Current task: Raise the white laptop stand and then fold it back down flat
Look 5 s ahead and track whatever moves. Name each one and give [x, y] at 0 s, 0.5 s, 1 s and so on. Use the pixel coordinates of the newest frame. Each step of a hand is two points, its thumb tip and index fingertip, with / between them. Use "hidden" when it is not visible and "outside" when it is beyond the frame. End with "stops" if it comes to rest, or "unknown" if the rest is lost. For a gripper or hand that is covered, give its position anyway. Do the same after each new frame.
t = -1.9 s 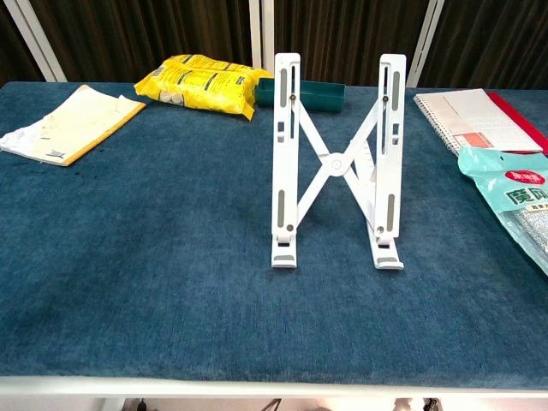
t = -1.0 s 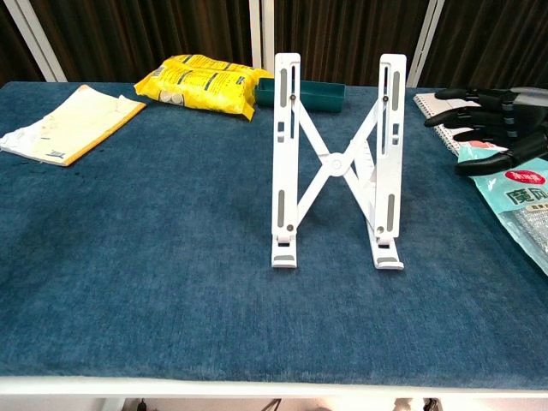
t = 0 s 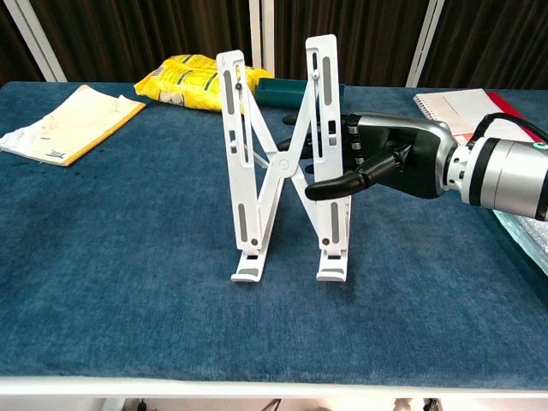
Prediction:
white folding laptop stand: [287, 164] [294, 185] [298, 198] [299, 197] [300, 193] [300, 193] [299, 193] [297, 196] stops
left robot hand: outside outside [8, 200]/[55, 99] [37, 197]/[83, 96] [105, 193]/[152, 92] [186, 190]/[235, 86] [241, 194]/[293, 85] [249, 246]/[301, 144] [235, 228]/[280, 133] [227, 241]/[275, 144] [195, 237]/[243, 135]
right robot hand: [306, 193]/[283, 120] [339, 247]/[287, 144] [358, 282]/[295, 168] [389, 247]/[328, 142] [439, 191]/[366, 82] outside outside outside outside outside [532, 177]/[448, 51]

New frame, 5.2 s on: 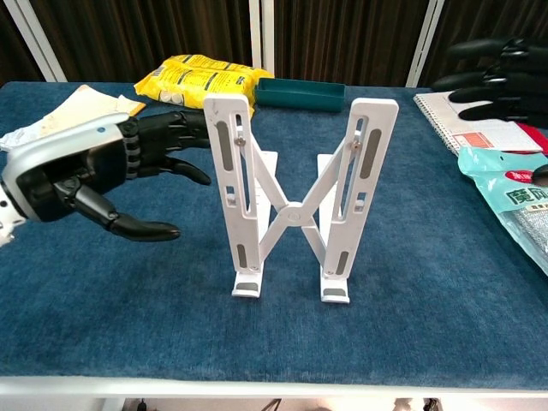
white folding laptop stand: [295, 199] [295, 199] [296, 178] [294, 219] [294, 219] [294, 219] [294, 219] [292, 219] [289, 218] stops
left robot hand: [179, 233]/[228, 128] [9, 194]/[56, 85] [0, 176]/[39, 75] [37, 165]/[80, 72] [131, 169]/[180, 87] [204, 184]/[253, 111] [230, 193]/[274, 120] [243, 196]/[279, 120] [239, 188]/[269, 108] [208, 164]/[236, 78] [45, 112]/[25, 11]
right robot hand: [532, 177]/[448, 51] [342, 208]/[303, 92] [331, 122]/[342, 48] [408, 101]/[416, 40] [402, 178]/[395, 139] [381, 238]/[387, 214] [361, 250]/[366, 227] [344, 244]/[348, 222] [334, 237]/[332, 210] [320, 235]/[307, 192] [357, 241]/[246, 204]

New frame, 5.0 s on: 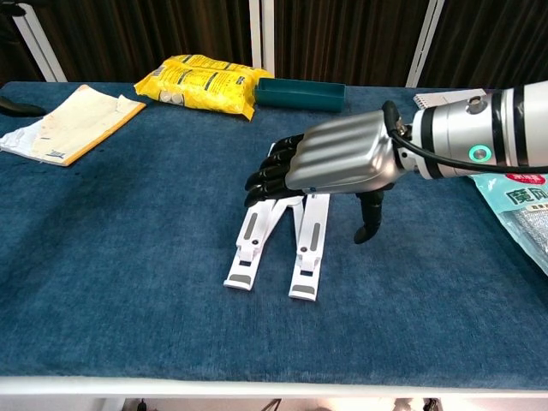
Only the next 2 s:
right robot hand: [357, 241]/[246, 204] [342, 235]/[241, 208] [305, 224]/[258, 207] [306, 218]/[215, 171] outside

